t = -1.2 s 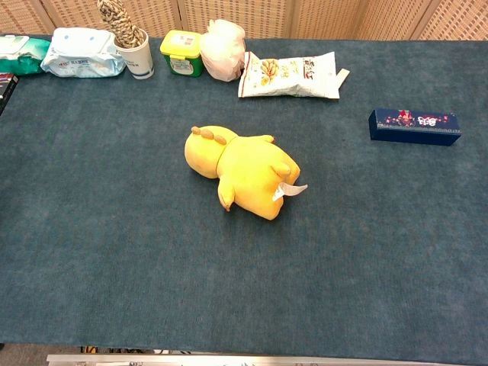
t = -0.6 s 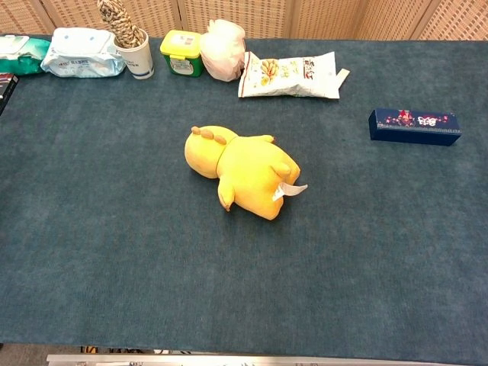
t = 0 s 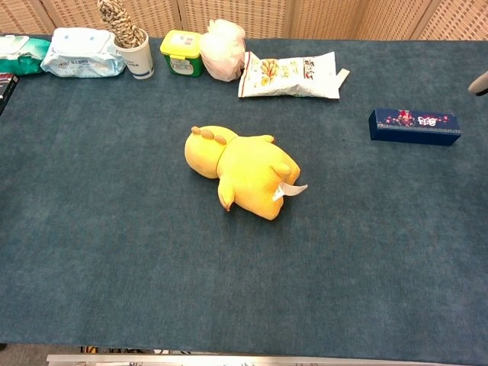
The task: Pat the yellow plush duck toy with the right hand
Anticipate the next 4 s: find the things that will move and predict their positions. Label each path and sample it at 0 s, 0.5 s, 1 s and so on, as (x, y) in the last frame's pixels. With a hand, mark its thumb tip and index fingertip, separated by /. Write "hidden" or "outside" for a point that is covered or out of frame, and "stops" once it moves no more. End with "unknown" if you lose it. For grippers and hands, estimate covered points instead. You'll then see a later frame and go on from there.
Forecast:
five-fingered robot hand: (486, 131)/(470, 90) (387, 169)/(352, 112) (315, 196)/(273, 118) (273, 214)/(230, 135) (260, 222)/(215, 151) (257, 220)/(212, 148) (255, 224)/(211, 154) (267, 220)/(224, 145) (345, 170)/(311, 81)

